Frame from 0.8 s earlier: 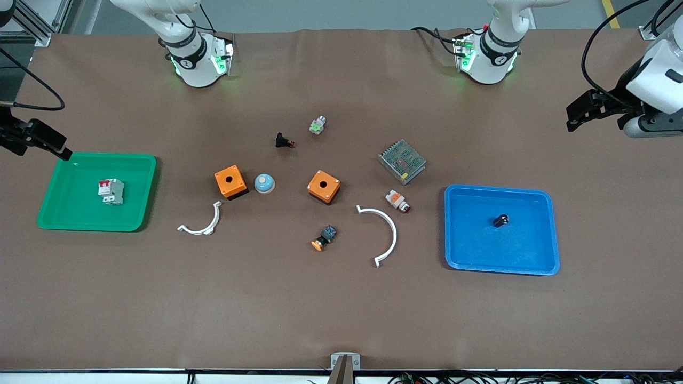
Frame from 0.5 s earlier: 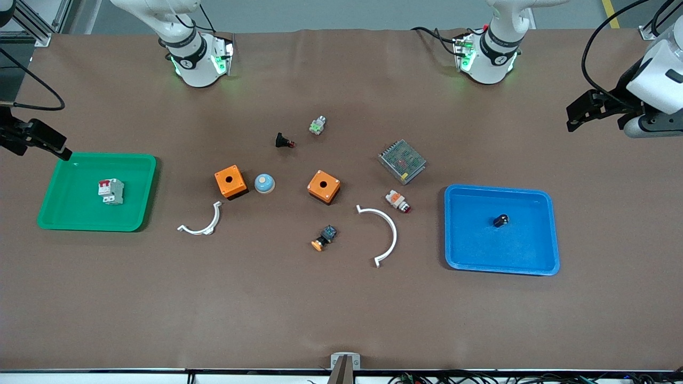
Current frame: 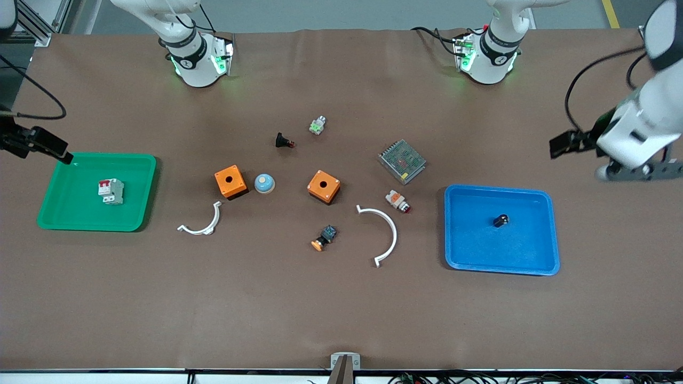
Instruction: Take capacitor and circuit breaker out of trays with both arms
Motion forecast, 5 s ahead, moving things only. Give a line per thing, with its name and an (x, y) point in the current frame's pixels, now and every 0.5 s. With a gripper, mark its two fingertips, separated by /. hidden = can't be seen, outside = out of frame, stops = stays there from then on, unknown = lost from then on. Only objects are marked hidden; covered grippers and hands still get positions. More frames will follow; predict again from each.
white and red circuit breaker: (111, 191) (111, 191) (111, 191) (110, 191) (114, 195) (155, 203) (205, 213) (223, 219) stops
small black capacitor: (501, 221) (501, 221) (501, 221) (501, 221) (501, 221) (479, 210) (429, 189) hidden hidden hidden (356, 166)
robot's left gripper: (553, 157)/(594, 155) (522, 210)/(552, 206) (502, 221)/(525, 219) (498, 222)/(515, 220) (498, 221)/(508, 220) (491, 214)/(502, 212) (427, 190)/(438, 187) (381, 179)/(391, 175) (353, 165)/(362, 160) (351, 170)/(360, 165) (362, 197)/(384, 181)
robot's right gripper: (29, 155)/(69, 161) (61, 185)/(95, 184) (90, 196)/(119, 189) (96, 192)/(116, 188) (104, 193)/(116, 191) (139, 204)/(151, 204) (207, 211)/(219, 215) (217, 219)/(233, 226) (157, 221)/(187, 228) (77, 202)/(112, 206) (39, 166)/(78, 170)

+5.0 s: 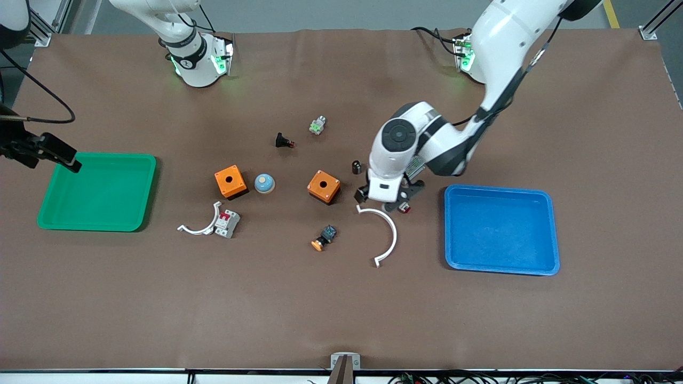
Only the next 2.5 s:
robot's left gripper: (364, 198)/(386, 182) (433, 227)/(464, 211) (534, 202)/(578, 195) (575, 158)/(622, 156) (571, 140)/(618, 139) (567, 140)/(614, 139)
robot's right gripper: (38, 165)/(78, 169) (37, 153)/(77, 157) (15, 145)/(57, 149) (2, 134)/(47, 138) outside/(43, 146) (2, 141)/(46, 146)

